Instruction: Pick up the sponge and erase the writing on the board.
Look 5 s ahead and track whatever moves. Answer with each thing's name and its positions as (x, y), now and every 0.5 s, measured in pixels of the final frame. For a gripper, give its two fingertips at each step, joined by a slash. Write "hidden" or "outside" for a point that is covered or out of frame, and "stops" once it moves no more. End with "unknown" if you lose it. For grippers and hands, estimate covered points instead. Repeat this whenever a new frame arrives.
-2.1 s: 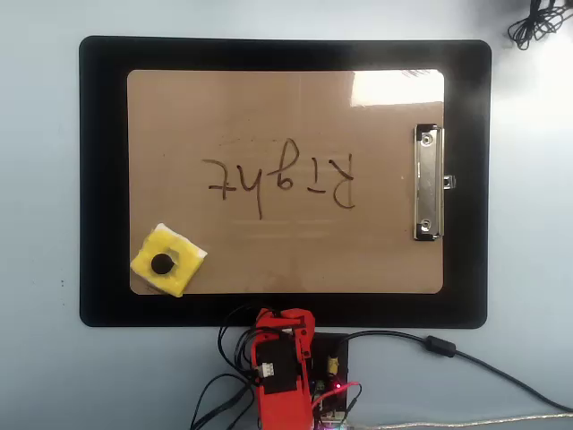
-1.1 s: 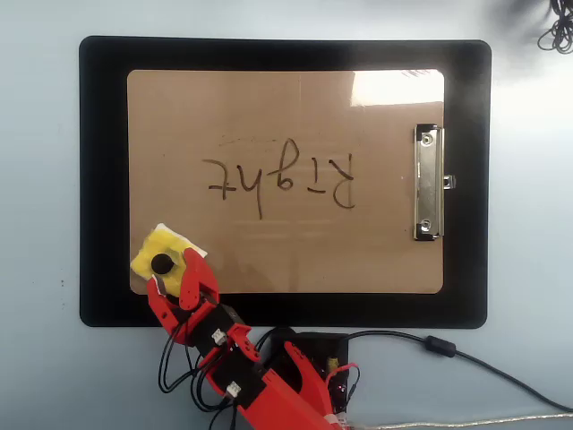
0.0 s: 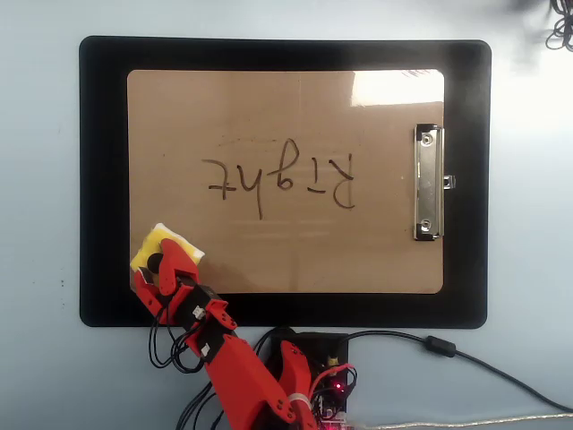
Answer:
yellow sponge with black knob: (167, 259) (178, 258) (332, 220) (346, 225) (361, 177) (345, 176) (330, 190) (326, 153) (315, 158) (308, 162) (289, 221)
red robot gripper: (139, 269)/(165, 240) (159, 262)/(177, 245) (314, 210)/(342, 209) (335, 210)/(361, 215) (359, 159)/(378, 167) (342, 160)/(361, 167) (327, 175)/(345, 180) (321, 137)/(339, 140) (308, 140)/(327, 142) (300, 144)/(320, 146) (279, 205)/(298, 205)

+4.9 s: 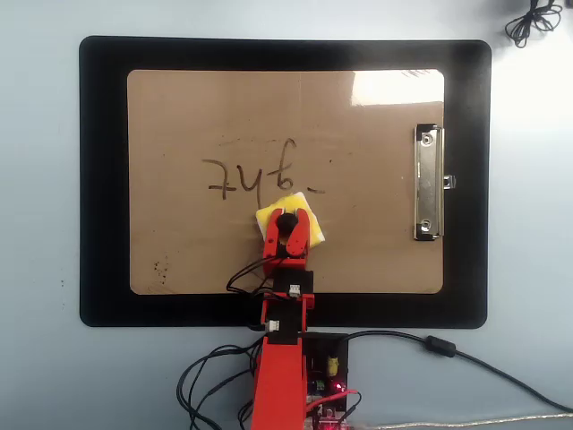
yellow sponge with black knob: (290, 226) (286, 203) (312, 207) (304, 182) (280, 175) (269, 186) (258, 197) (252, 187) (250, 195) (254, 224) (246, 205)
red robot gripper: (280, 210)/(299, 210) (276, 187)/(295, 186) (306, 191)/(324, 193) (296, 165)/(315, 166) (269, 159)/(288, 158) (258, 168)/(276, 166) (247, 176)/(264, 175) (240, 168)/(256, 165) (237, 176)/(253, 173) (241, 205)/(258, 202) (233, 186)/(249, 183)

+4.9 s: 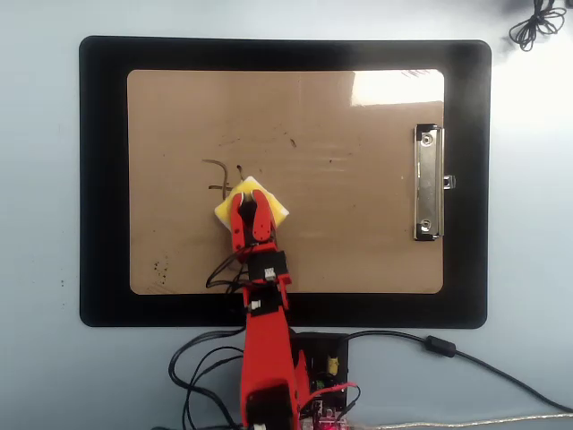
yellow sponge with black knob: (252, 212) (225, 176) (225, 208) (209, 185) (216, 158) (205, 161) (199, 171) (197, 186) (233, 187) (290, 174) (256, 180)
red robot gripper: (239, 193)/(255, 191) (210, 158)/(225, 153) (209, 191)/(224, 185) (192, 168)/(207, 161) (201, 139)/(216, 134) (189, 143)/(204, 137) (182, 154)/(198, 147) (179, 169)/(194, 162) (219, 168)/(234, 164) (282, 152)/(297, 152) (243, 159)/(260, 156)

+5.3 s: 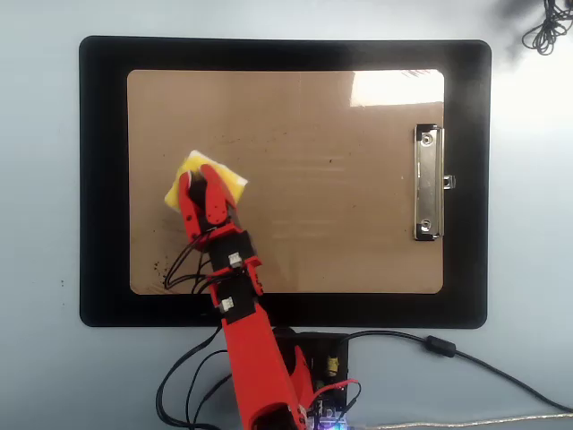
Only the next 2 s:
yellow sponge with black knob: (206, 191) (179, 236) (162, 263) stops
red robot gripper: (186, 173)/(203, 165) (162, 221)/(191, 203) (190, 279)/(217, 263) (258, 321)/(269, 318) (263, 320)/(273, 318)

